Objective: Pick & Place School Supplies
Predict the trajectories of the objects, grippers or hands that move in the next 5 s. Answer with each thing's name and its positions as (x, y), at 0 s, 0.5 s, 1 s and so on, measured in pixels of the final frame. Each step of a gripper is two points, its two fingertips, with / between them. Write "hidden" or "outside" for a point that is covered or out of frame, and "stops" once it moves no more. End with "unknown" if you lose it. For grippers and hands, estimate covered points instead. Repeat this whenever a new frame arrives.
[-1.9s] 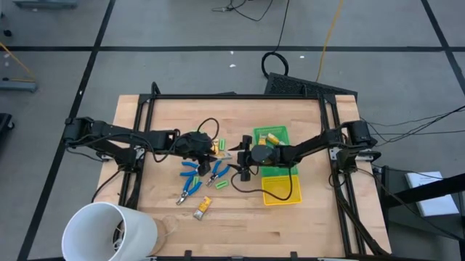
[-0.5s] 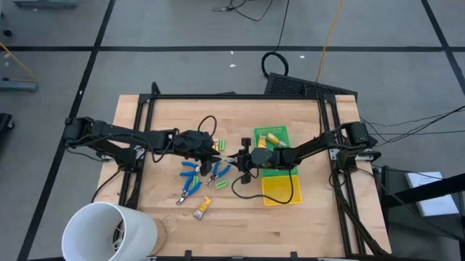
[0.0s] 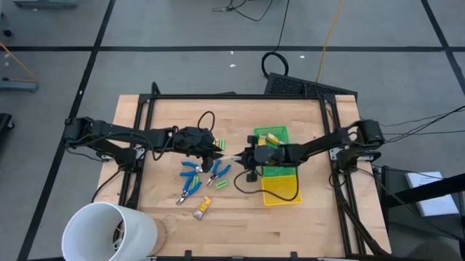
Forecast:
yellow and silver glue tube: (232, 158) (255, 141) (266, 137) (270, 138) stops
robot's left gripper: (222, 150)/(224, 155) (223, 150)/(225, 155) (225, 149)/(226, 154) (226, 148)/(227, 153) (227, 147)/(228, 153) (227, 148)/(228, 153) (227, 148)/(228, 153) (227, 148)/(228, 153) (219, 155)/(221, 161) (212, 149)/(222, 157) (200, 148)/(211, 156)
robot's right gripper: (236, 159)/(236, 155) (260, 144)/(261, 140) (271, 142)/(272, 140) (274, 144)/(276, 142) (273, 145)/(276, 140) (270, 141)/(272, 137) (269, 140)/(270, 137) (264, 144)/(264, 141) (263, 163)/(263, 159) stops

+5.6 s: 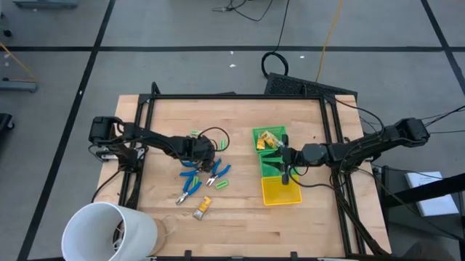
robot's left gripper: (201, 151)/(209, 160) (211, 144)/(216, 152) (203, 123)/(208, 131) (196, 137)/(200, 143) (197, 152)/(198, 157) (205, 152)/(205, 164) (202, 151)/(201, 163) (205, 141)/(209, 153) (197, 149)/(199, 160) stops

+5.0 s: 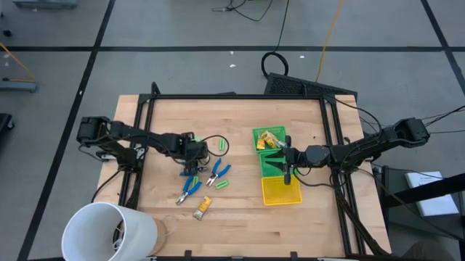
yellow and silver glue tube: hidden (203, 155) (202, 156) (202, 155) (203, 154) (216, 144) (225, 142) (228, 143) (228, 143) (228, 143) (232, 144)
robot's left gripper: (196, 150)/(197, 160) (192, 150)/(193, 159) (193, 152)/(194, 161) (196, 153)/(197, 162) (200, 153)/(201, 158) (211, 139)/(211, 144) (224, 137)/(225, 142) (224, 137)/(225, 142) (225, 137)/(225, 142) (226, 138)/(226, 145) (226, 140)/(229, 154)
robot's right gripper: (265, 161)/(265, 157) (265, 163)/(265, 156) (265, 163)/(265, 155) (265, 163)/(265, 155) (265, 163)/(265, 155) (265, 159)/(266, 152) (257, 150)/(260, 143) (234, 148)/(238, 140) (225, 147)/(228, 141) (227, 146)/(228, 143) (227, 148)/(228, 146)

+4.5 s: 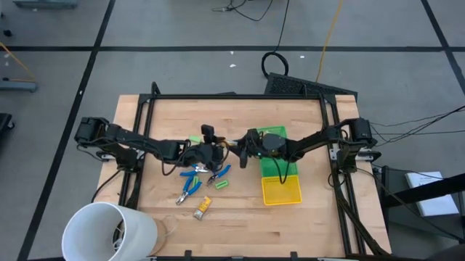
yellow and silver glue tube: (228, 143) (232, 144) (248, 140) (269, 137) (273, 138) (271, 138) (270, 138) (269, 138) (267, 139) stops
robot's left gripper: (226, 138)/(226, 145) (226, 140)/(229, 154) (224, 144)/(223, 161) (217, 131)/(219, 147) stops
robot's right gripper: (227, 146)/(228, 143) (227, 148)/(228, 146) (244, 144)/(245, 141) (270, 142)/(271, 139) (273, 141)/(275, 138) (270, 141)/(272, 139) stops

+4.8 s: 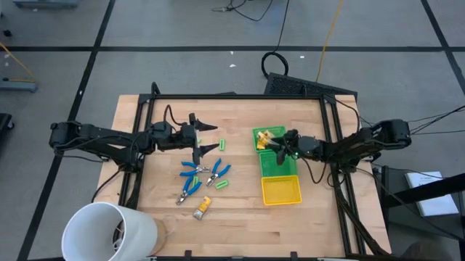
robot's left gripper: (218, 128)/(220, 144) (218, 128)/(220, 144) (218, 128)/(220, 144) (218, 128)/(220, 144) (219, 135)/(220, 149) (218, 147)/(219, 159) (215, 180)/(213, 195) (200, 201)/(205, 214) (195, 205)/(202, 217) (191, 207)/(196, 216) (200, 203)/(202, 208)
robot's right gripper: (268, 144)/(271, 140) (266, 144)/(269, 139) (263, 155)/(264, 148) (260, 170)/(260, 162) (259, 173)/(259, 164) (259, 173)/(259, 164) (259, 173)/(259, 164) (258, 173)/(258, 164) stops

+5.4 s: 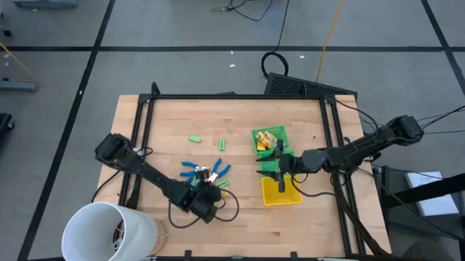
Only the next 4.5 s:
yellow and silver glue tube: (220, 194) (232, 170) (244, 147) (248, 147) (248, 145) (249, 145) (251, 140) (258, 136) (266, 135) (275, 133)
robot's left gripper: (216, 187)/(216, 191) (229, 151)/(229, 155) (238, 140)/(238, 143) (243, 141)/(243, 145) (243, 141)/(244, 145) (243, 141)/(244, 145) (241, 146)/(243, 152) (236, 148)/(240, 156) (217, 135)/(222, 145) (217, 136)/(222, 145)
robot's right gripper: (256, 170)/(256, 161) (251, 153)/(254, 145) (247, 151)/(249, 141) (246, 149)/(249, 140) (247, 147)/(248, 142) (247, 146)/(248, 143) (250, 140)/(251, 138) (267, 133)/(268, 132) (274, 135)/(275, 133) (277, 137)/(278, 135)

